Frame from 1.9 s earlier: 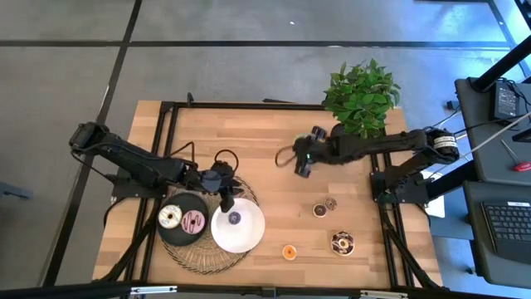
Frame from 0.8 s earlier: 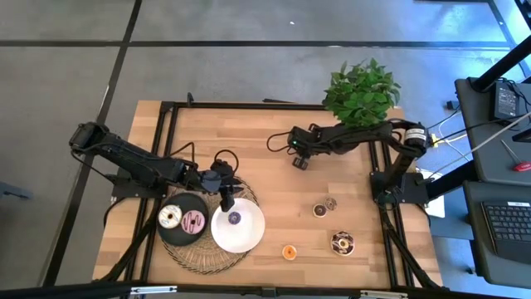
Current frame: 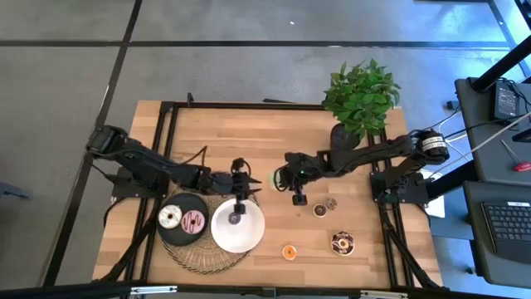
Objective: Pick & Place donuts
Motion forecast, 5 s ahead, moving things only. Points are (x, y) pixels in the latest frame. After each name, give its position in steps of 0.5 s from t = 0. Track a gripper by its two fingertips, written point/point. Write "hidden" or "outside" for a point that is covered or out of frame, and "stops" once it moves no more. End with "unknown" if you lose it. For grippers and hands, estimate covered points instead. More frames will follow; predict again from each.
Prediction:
green frosted donut: (279, 180) (280, 186) (280, 186) (280, 187) (255, 191) (222, 196) (196, 197) (187, 200) (186, 203) (186, 203) hidden
robot's left gripper: (262, 183)/(262, 189) (273, 187)/(272, 194) (273, 187)/(272, 192) (272, 189)/(272, 190) (256, 184)/(256, 184) (216, 197)/(216, 197) (188, 201)/(188, 201) (184, 203)/(184, 203) (180, 205)/(181, 207) (174, 202)/(178, 208) (207, 190)/(211, 196)
robot's right gripper: (279, 186)/(279, 185) (279, 193)/(279, 192) (279, 194)/(278, 193) (279, 195)/(278, 193) (287, 177)/(287, 169) (290, 165)/(291, 157) (288, 164)/(289, 156) (287, 162)/(289, 154) (287, 162)/(289, 154) (288, 162)/(290, 155) (318, 180)/(321, 173)

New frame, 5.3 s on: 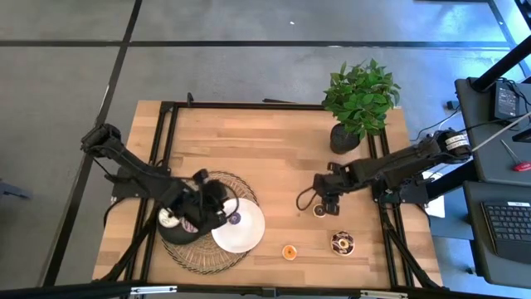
small dark chocolate donut: (319, 211) (319, 211) (319, 211) (313, 206) (282, 180) (277, 171) (278, 166) (277, 168) (276, 169) (276, 169) (267, 189)
robot's left gripper: (227, 191)/(229, 197) (234, 191)/(236, 198) (234, 192)/(236, 198) (241, 194)/(242, 201) (256, 180)/(258, 186) (271, 174)/(273, 179) (269, 167)/(275, 178) (269, 166)/(275, 176) (271, 166)/(274, 171) (273, 169)/(273, 170) (266, 182)/(266, 182)
robot's right gripper: (322, 197)/(323, 190) (320, 211)/(320, 204) (320, 208)/(320, 204) (312, 202)/(312, 202) (282, 176)/(282, 176) (280, 170)/(280, 170) (281, 164)/(281, 164) (280, 165)/(280, 165) (279, 169)/(279, 169) (279, 169)/(279, 169) (292, 162)/(297, 152)

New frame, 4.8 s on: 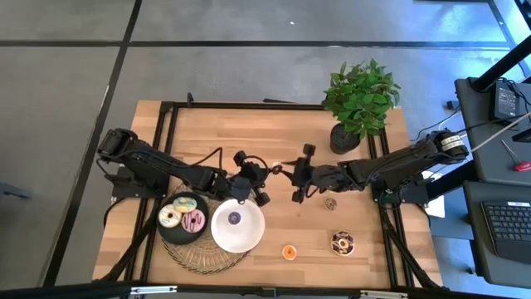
small dark chocolate donut: (276, 169) (252, 220) (251, 226) (251, 225) (250, 225) (251, 223) (253, 219) stops
robot's left gripper: (272, 169)/(272, 169) (249, 217)/(249, 217) (248, 226)/(249, 226) (248, 224)/(248, 224) (248, 223)/(249, 224) (242, 219)/(243, 224) (244, 214)/(244, 220) (248, 201)/(249, 207) (251, 201)/(253, 207) (252, 201)/(254, 208) (255, 197)/(256, 204)
robot's right gripper: (280, 170)/(282, 163) (301, 159)/(308, 148) (300, 160)/(307, 149) (301, 160)/(307, 149) (301, 160)/(307, 149) (301, 161)/(307, 149) (301, 161)/(307, 149) (315, 181)/(319, 170) (330, 189)/(337, 181) (331, 203)/(336, 197) (328, 195)/(328, 195)

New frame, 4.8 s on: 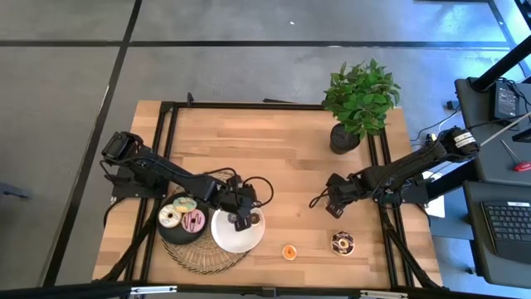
small brown sprinkled donut: hidden (302, 181) (296, 163) (285, 165) (283, 169) (282, 169) (281, 169) (277, 177) (253, 211) (245, 232) (244, 232)
robot's left gripper: (252, 201)/(254, 208) (270, 181)/(273, 187) (277, 166)/(281, 173) (278, 166)/(284, 178) (276, 163)/(282, 174) (276, 165)/(280, 173) (278, 168)/(278, 169) (278, 172)/(278, 173) (245, 214)/(245, 214) (242, 231)/(242, 231) (242, 231)/(242, 232)
robot's right gripper: (333, 201)/(334, 199) (304, 179)/(304, 179) (299, 161)/(299, 161) (289, 163)/(289, 163) (286, 167)/(286, 167) (285, 169)/(285, 169) (284, 170)/(285, 168) (285, 170)/(288, 160) (291, 168)/(295, 157) stops

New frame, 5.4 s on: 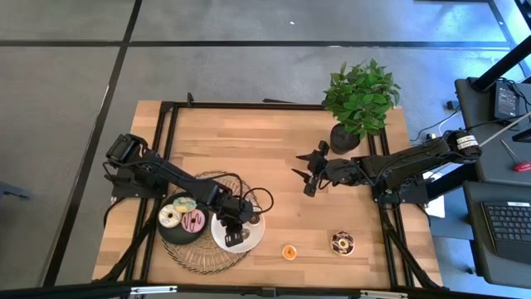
robot's left gripper: (241, 231)/(241, 233) (241, 231)/(241, 233) (236, 228)/(236, 233) (239, 226)/(240, 230) (235, 231)/(237, 235) (230, 229)/(232, 232) (227, 231)/(228, 235) (228, 233)/(229, 237) (245, 233)/(245, 238) (257, 222)/(256, 227) (273, 219)/(272, 225)
robot's right gripper: (292, 169)/(296, 158) (292, 169)/(296, 158) (292, 169)/(296, 158) (292, 169)/(296, 158) (292, 169)/(297, 158) (292, 169)/(297, 158) (293, 169)/(296, 158) (293, 169)/(296, 158) (298, 193)/(297, 182) (303, 201)/(302, 189) (299, 198)/(299, 187)

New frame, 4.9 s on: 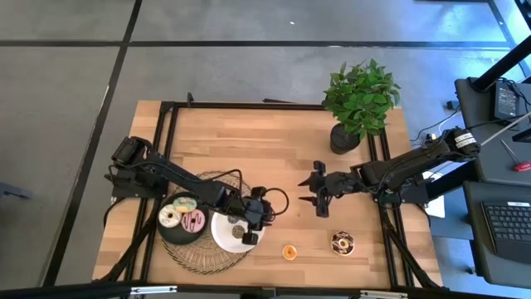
robot's left gripper: (272, 219)/(271, 225) (274, 216)/(273, 227) (287, 229)/(285, 238) (290, 236)/(288, 244) (295, 244)/(293, 252) (292, 245)/(290, 252) (290, 249)/(290, 251) (260, 234)/(260, 234) (256, 231)/(256, 231) stops
robot's right gripper: (299, 198)/(299, 186) (297, 195)/(299, 184) (300, 190)/(302, 179) (305, 190)/(308, 179) (305, 186)/(308, 175) stops

